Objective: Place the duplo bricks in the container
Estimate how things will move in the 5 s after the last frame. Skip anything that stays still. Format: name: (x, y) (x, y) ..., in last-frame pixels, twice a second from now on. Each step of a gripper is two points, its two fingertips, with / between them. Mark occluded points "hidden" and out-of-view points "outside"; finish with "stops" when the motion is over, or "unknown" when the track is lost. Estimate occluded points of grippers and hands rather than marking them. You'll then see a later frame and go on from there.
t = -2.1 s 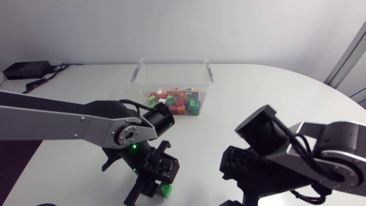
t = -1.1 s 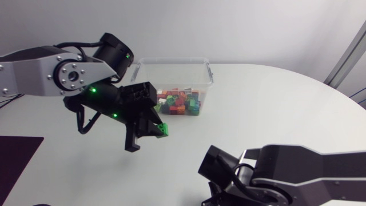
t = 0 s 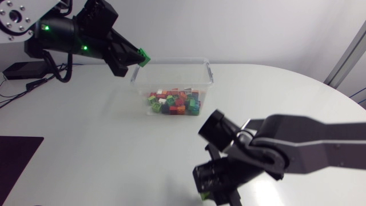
green duplo brick: (143, 57) (147, 72) (151, 87) (152, 94) (152, 94) (152, 95) (152, 96) (152, 96) (152, 96) (152, 96) hidden
lime green duplo brick: (206, 195) (206, 140) (205, 86) (202, 71) (197, 83) (192, 94) (190, 99) stops
robot's left gripper: (140, 56)/(144, 63) (163, 56)/(168, 60) (152, 52)/(166, 60) (135, 50)/(153, 60) (124, 62)/(142, 78) (144, 122)/(150, 150) (163, 176)/outside (173, 194)/outside outside outside (180, 165)/(181, 186)
robot's right gripper: (208, 202)/(206, 194) (208, 123)/(209, 117) (206, 77)/(209, 74) (194, 69)/(197, 67) (181, 75)/(186, 71) (191, 71)/(206, 59) (226, 101)/(243, 87) (246, 120)/(262, 107) (252, 127)/(267, 114) (254, 144)/(266, 129) outside/(220, 185)

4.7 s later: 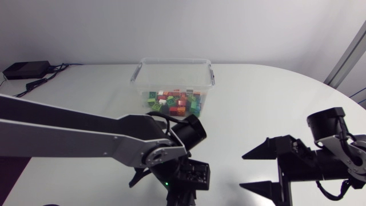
black duplo brick: hidden hidden hidden hidden hidden hidden hidden hidden hidden (195, 144) (189, 80)
robot's left gripper: (194, 203)/outside (171, 143)/(178, 165) (148, 117)/(161, 135) (143, 116)/(157, 133) (141, 119)/(155, 137) (139, 117)/(153, 135) (132, 123)/(146, 143) (126, 125)/(139, 146) (125, 125)/(138, 146) (131, 108)/(147, 126) (133, 74)/(153, 84)
robot's right gripper: (239, 186)/(243, 158) outside/(207, 187) outside outside outside outside outside outside outside (195, 149)/(194, 139) (182, 76)/(187, 71)

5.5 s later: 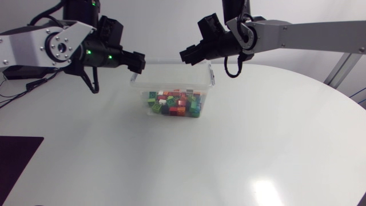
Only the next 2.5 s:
black duplo brick: (185, 56) (185, 84) (185, 100) stops
robot's left gripper: (125, 58)/(146, 65) (80, 47)/(108, 53) (32, 62)/(66, 63) (11, 72)/(47, 72) (8, 95)/(47, 96) (35, 118)/(69, 120)
robot's right gripper: (180, 59)/(188, 56) (184, 49)/(205, 41) (229, 42)/(258, 33) (282, 66)/(318, 60) (300, 93)/(339, 88) (292, 119)/(327, 117)

